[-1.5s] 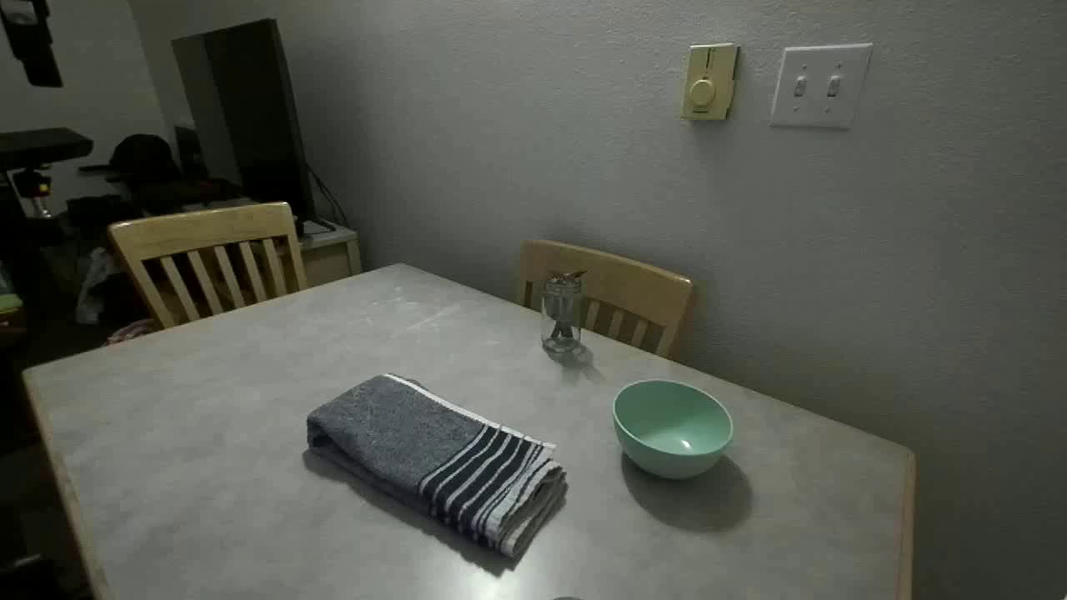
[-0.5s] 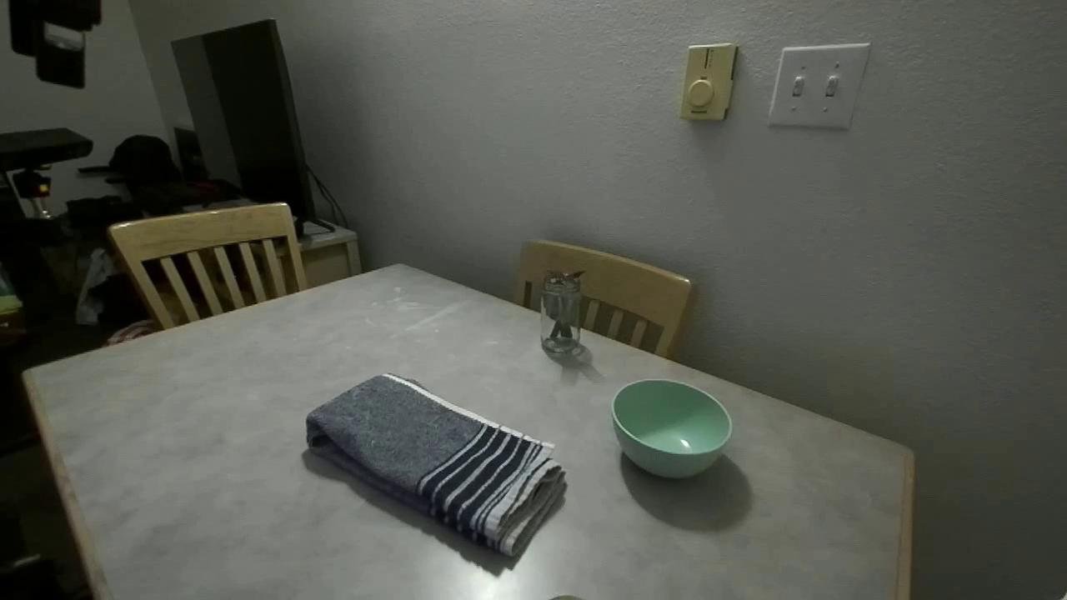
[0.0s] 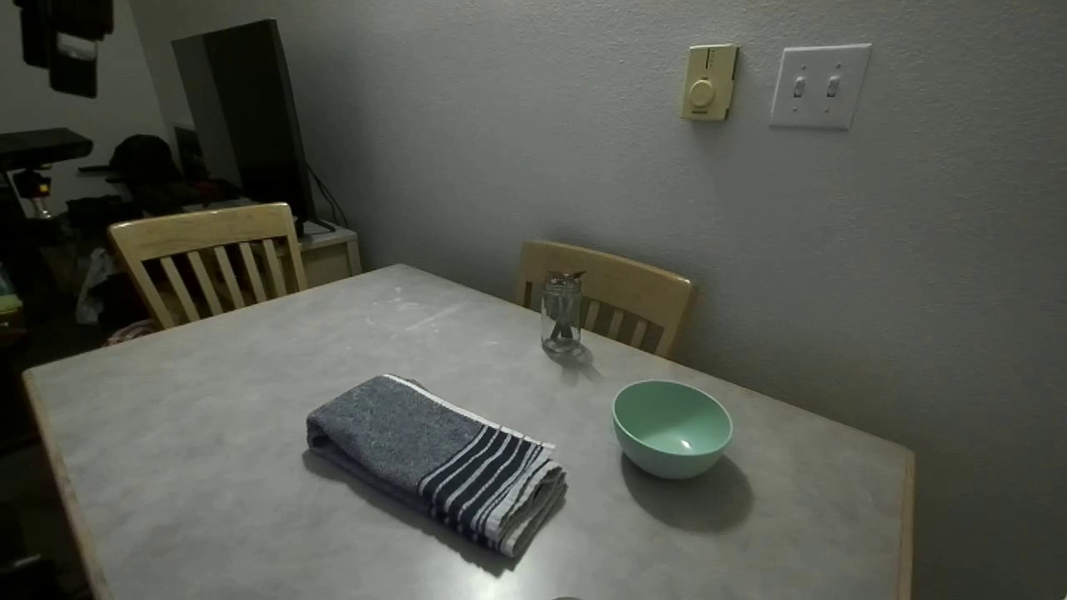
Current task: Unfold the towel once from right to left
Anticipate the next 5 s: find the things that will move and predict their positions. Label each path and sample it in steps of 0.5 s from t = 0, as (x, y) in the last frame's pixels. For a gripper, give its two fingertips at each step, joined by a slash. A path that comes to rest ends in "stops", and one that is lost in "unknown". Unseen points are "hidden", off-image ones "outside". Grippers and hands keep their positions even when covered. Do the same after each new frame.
gripper: (83, 92)/(53, 68) (176, 147)/(128, 106) (257, 170)/(205, 122) (294, 179)/(240, 136) (465, 259)/(405, 227) (498, 304)/(438, 267) (552, 323)/(497, 283) (575, 389)/(524, 332) (549, 436)/(506, 374) (545, 440)/(501, 380) (532, 448)/(480, 393)

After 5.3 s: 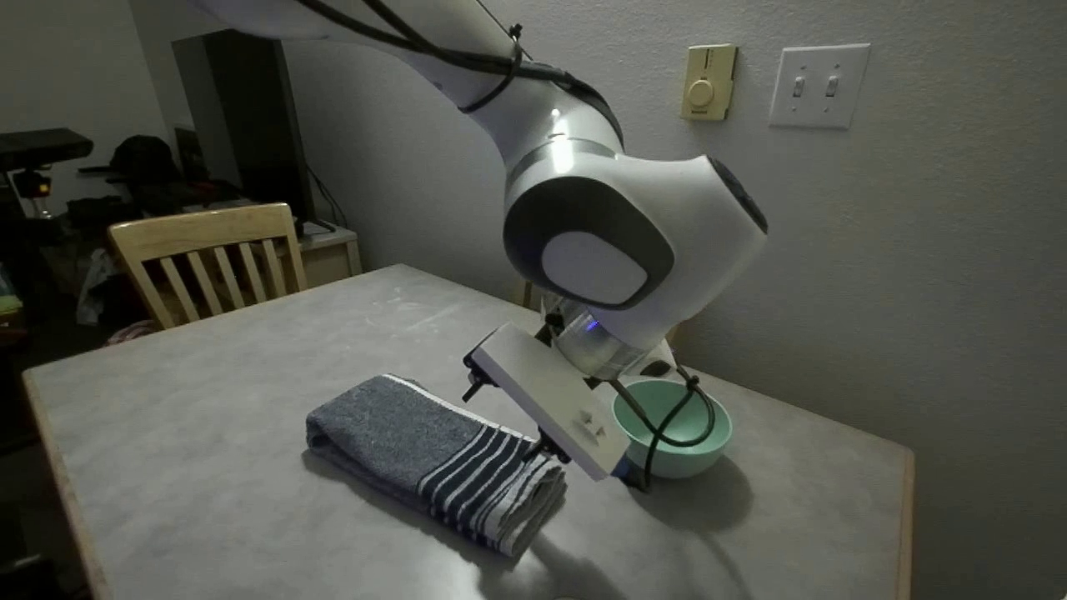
gripper: (526, 458)/(471, 405) (567, 506)/(508, 454) (557, 514)/(504, 458) (564, 521)/(517, 460) (572, 492)/(525, 432) (541, 479)/(500, 418) (541, 487)/(503, 423) (535, 490)/(499, 423) (527, 497)/(493, 429) (519, 502)/(488, 436) (503, 487)/(489, 456)

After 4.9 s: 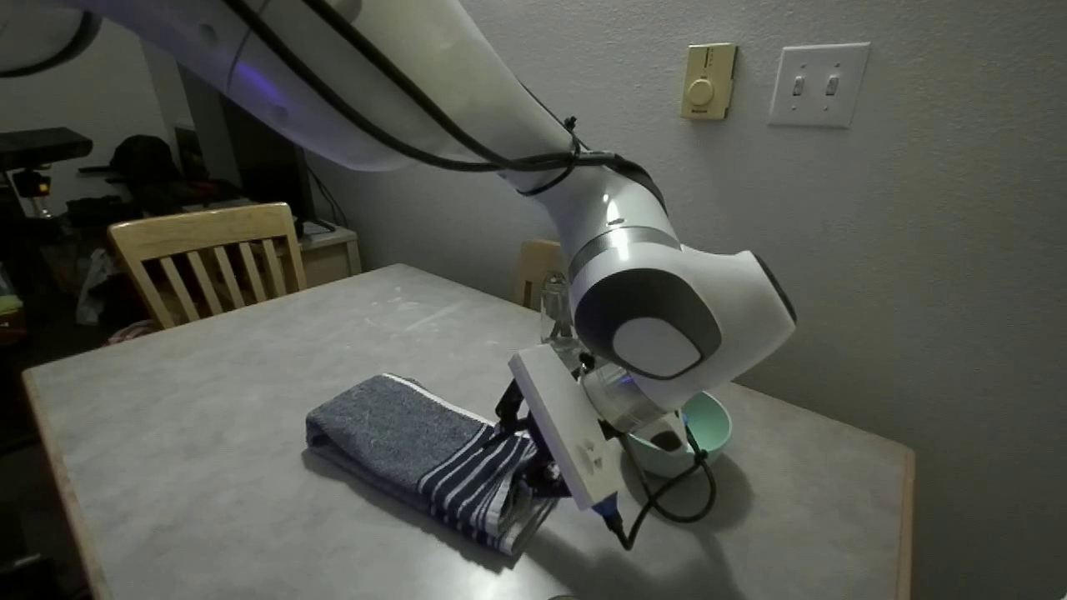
gray striped towel: (435, 460) (435, 460) (436, 456) (436, 451) (437, 447) (431, 438) (429, 435) (427, 433) (424, 431) (418, 429) (413, 427)
gripper: (505, 489)/(488, 453) (498, 468)/(497, 466) (503, 432)/(502, 430) (483, 385)/(482, 384) (449, 354)/(448, 352) (416, 325)/(415, 324) (391, 300)/(391, 299) (378, 282)/(377, 281) (380, 286)/(379, 286) (357, 282)/(356, 281) (321, 288)/(320, 287)

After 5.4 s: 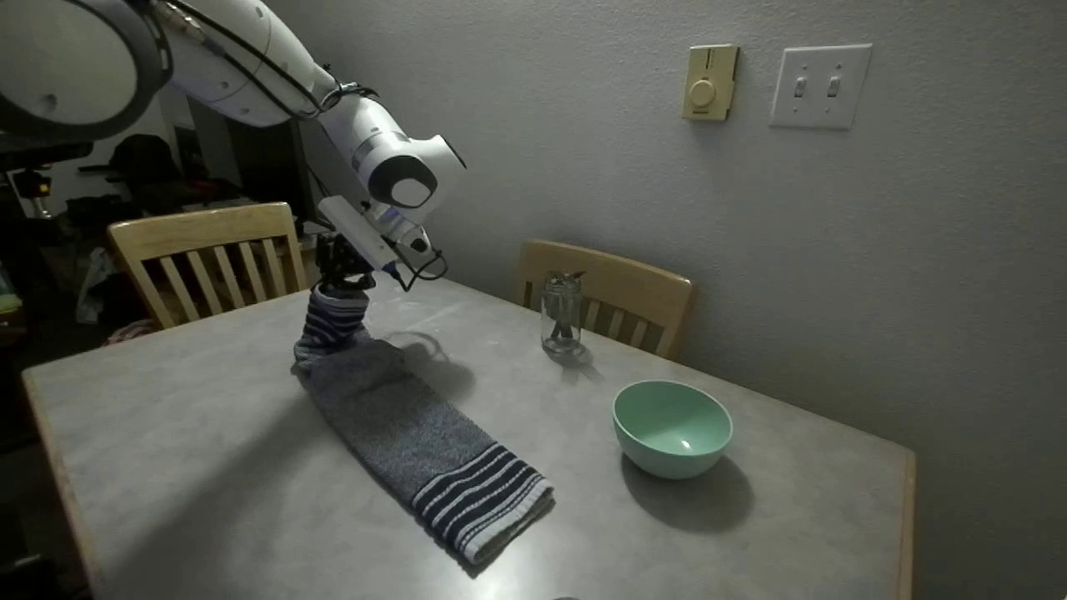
gripper: (318, 294)/(317, 293) (318, 297)/(317, 296) (320, 302)/(307, 287) (323, 302)/(293, 269) (289, 273)/(270, 233) (297, 262)/(291, 214) (296, 256)/(294, 208) (320, 280)/(308, 236) (351, 288)/(327, 253) (399, 296)/(373, 269) (443, 312)/(417, 294)

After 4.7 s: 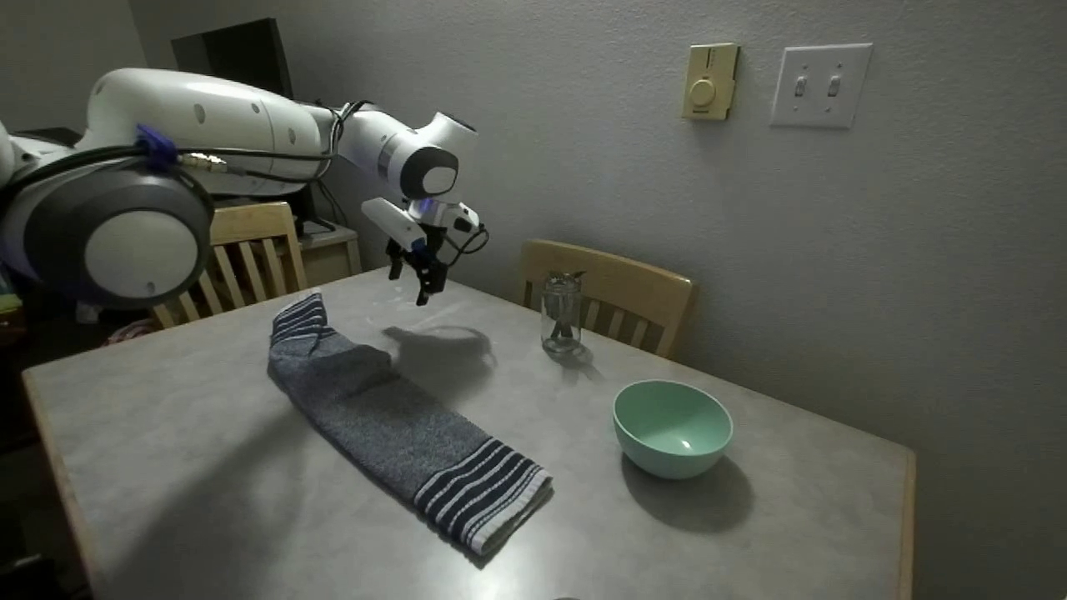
gripper: (420, 304)/(394, 280) (457, 315)/(433, 299) (477, 314)/(457, 303) (474, 316)/(454, 304) (477, 330)/(462, 323) (460, 342)/(451, 338) (444, 349)/(435, 341) (442, 349)/(433, 341) (410, 356)/(402, 350) (366, 354)/(364, 359) (393, 404)/(398, 399)

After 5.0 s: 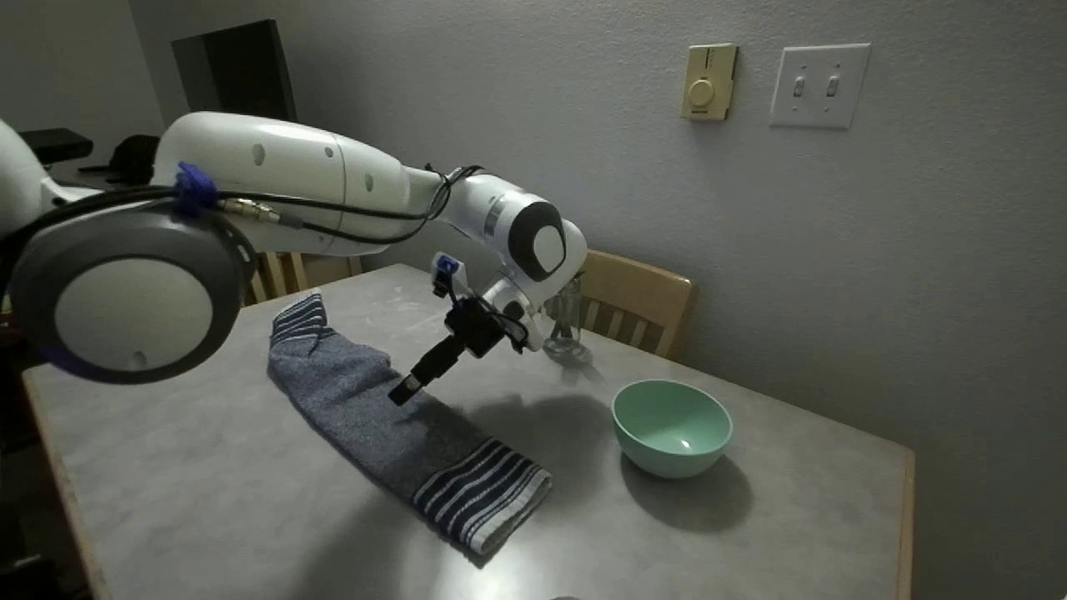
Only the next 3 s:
gripper: (393, 404)/(398, 399) (422, 423)/(435, 411) (391, 385)/(413, 390) (360, 351)/(396, 378) (423, 357)/(463, 368) (431, 361)/(470, 369) (448, 373)/(478, 380)

